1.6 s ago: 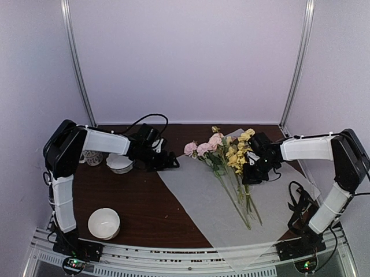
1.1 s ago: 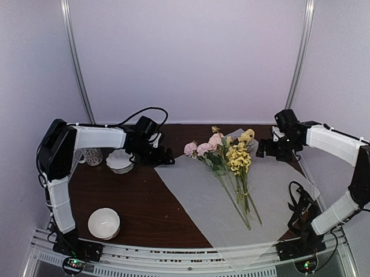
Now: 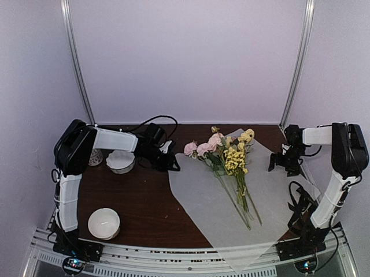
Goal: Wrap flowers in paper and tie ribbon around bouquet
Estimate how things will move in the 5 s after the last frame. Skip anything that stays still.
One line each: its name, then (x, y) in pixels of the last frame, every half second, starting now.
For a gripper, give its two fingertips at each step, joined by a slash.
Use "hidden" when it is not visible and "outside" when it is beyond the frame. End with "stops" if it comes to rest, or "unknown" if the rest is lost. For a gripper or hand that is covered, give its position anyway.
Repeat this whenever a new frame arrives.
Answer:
white wrapping paper: (239, 193) (219, 191) (201, 188) stops
pink flower stems: (215, 166) (197, 164) (181, 162) stops
yellow small-blossom flower bunch: (238, 173) (218, 171) (199, 169) stops
pale yellow rose stem: (246, 163) (229, 162) (213, 162) stops
black ribbon: (302, 208) (294, 208) (287, 208) stops
robot's left gripper: (175, 170)/(180, 170) (155, 161)/(155, 161) (140, 158)/(140, 158) (142, 159)/(142, 158) (146, 161)/(147, 161) (134, 140)/(151, 142) (170, 207)/(168, 232) (178, 237)/(167, 252) (185, 236)/(182, 242) (180, 230)/(178, 235) (181, 232)/(173, 245)
robot's right gripper: (269, 170)/(287, 175) (266, 164)/(284, 169) (263, 170)/(282, 173) (247, 173)/(264, 176) (232, 167)/(247, 170) (231, 181)/(249, 177) (220, 215)/(237, 206) (211, 223)/(227, 215) (207, 223)/(223, 216) (207, 211)/(224, 205) (219, 203)/(226, 201)

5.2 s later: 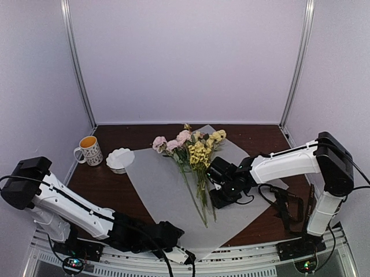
robot's left gripper: (183, 231)/(175, 244) (180, 233)/(179, 234) (179, 227)/(178, 227) (178, 227)/(178, 228) (177, 214)/(174, 235) (173, 216)/(172, 232) (177, 219)/(177, 222) (175, 215)/(175, 215) (174, 216)/(174, 216) (167, 214)/(168, 215) (130, 196)/(148, 200)
robot's right gripper: (214, 205)/(220, 203) (202, 212)/(209, 209) (215, 213)/(223, 201) (214, 245)/(213, 227) (213, 230)/(213, 230) (212, 219)/(212, 219) (215, 221)/(215, 221) (215, 216)/(217, 214) (213, 210)/(217, 205) (218, 224)/(221, 222) (218, 222)/(221, 220)

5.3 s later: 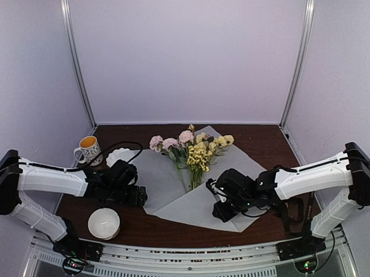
white wrapping paper: (202, 183) (202, 183) (204, 183) (212, 184) (222, 187) (220, 187) (216, 187) (213, 188) (210, 187) (202, 184) (200, 185)
robot's left gripper: (128, 196)/(147, 197) (130, 196)/(147, 195) (142, 194)/(142, 194) (167, 169)/(167, 169) (190, 167)/(190, 167) (197, 172)/(197, 172) (165, 188)/(165, 188) (159, 196)/(159, 196) (154, 197)/(156, 197) (146, 186)/(157, 201) (168, 208)/(171, 228)
robot's right gripper: (214, 215)/(217, 213) (184, 218)/(187, 215) (184, 216)/(187, 214) (185, 216)/(187, 215) (194, 205)/(197, 204) (202, 196)/(207, 194) (209, 234)/(214, 224) (206, 256)/(207, 239) (202, 243)/(202, 243) (208, 232)/(208, 232) (203, 222)/(203, 222)

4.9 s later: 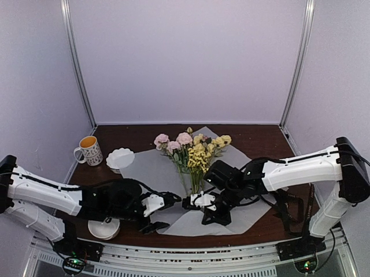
white wrapping paper: (200, 185) (200, 184) (200, 184) (200, 184) (200, 184) (200, 184) (205, 183) (213, 183) (216, 184) (219, 185) (216, 185)
robot's left gripper: (164, 206)/(168, 225) (177, 213)/(179, 226) (174, 215)/(178, 226) (173, 215)/(178, 225) (163, 200)/(173, 215) (124, 197)/(141, 196) (142, 194)/(143, 194) (160, 172)/(160, 172) (191, 163)/(191, 163) (196, 171)/(196, 171) (193, 173)/(193, 173)
robot's right gripper: (203, 224)/(203, 223) (200, 212)/(200, 212) (206, 204)/(208, 200) (198, 207)/(199, 205) (198, 214)/(198, 214) (197, 215)/(198, 214) (197, 214)/(198, 214) (197, 213)/(198, 213) (197, 213)/(198, 213) (202, 206)/(204, 205) (207, 209)/(211, 207)

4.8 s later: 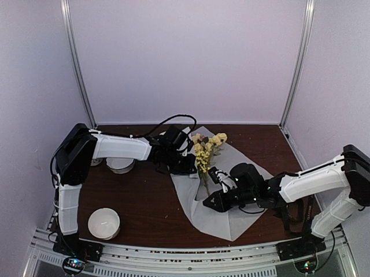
white wrapping paper: (220, 186) (211, 184) (205, 182) (203, 182) (202, 183) (201, 183) (199, 183) stops
yellow small-blossom flower bunch: (200, 171) (197, 172) (194, 173) (194, 173) (194, 173) (194, 173) stops
robot's left gripper: (196, 172)/(196, 172) (174, 176)/(175, 176) (146, 178)/(158, 183) (179, 193)/(184, 213) (181, 203)/(183, 209) (169, 213)/(169, 213) (168, 212)/(168, 212) (162, 213)/(162, 213) (137, 205)/(153, 206) (135, 211)/(154, 210) (134, 216)/(154, 216)
robot's right gripper: (204, 204)/(207, 202) (208, 215)/(212, 213) (205, 216)/(208, 214) (204, 216)/(208, 214) (204, 215)/(207, 213) (201, 212)/(205, 209) (182, 224)/(185, 221) stops

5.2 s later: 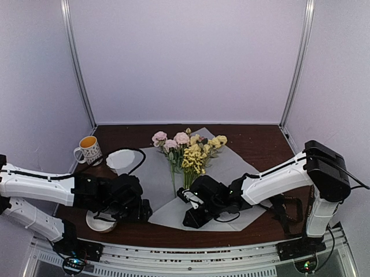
white wrapping paper: (197, 182) (197, 182) (197, 182) (197, 182) (197, 182) (197, 182) (197, 182) (197, 182) (197, 182) (198, 182) (208, 183)
plain white round bowl: (102, 218) (101, 217) (100, 217) (100, 217) (100, 217) (100, 217) (100, 217) (93, 216) stops
robot's left gripper: (132, 212)/(152, 212) (140, 218)/(160, 217) (143, 218)/(157, 216) (134, 219)/(153, 216) (141, 214)/(152, 212) (144, 215)/(146, 214) (138, 216)/(146, 215) (123, 209)/(138, 204) (133, 201)/(144, 197) (142, 199)/(142, 199) (162, 185)/(162, 185)
robot's right gripper: (184, 223)/(188, 222) (184, 224)/(187, 222) (184, 224)/(187, 223) (184, 224)/(187, 223) (184, 225)/(187, 223) (169, 219)/(171, 216) (174, 220)/(176, 218) stops

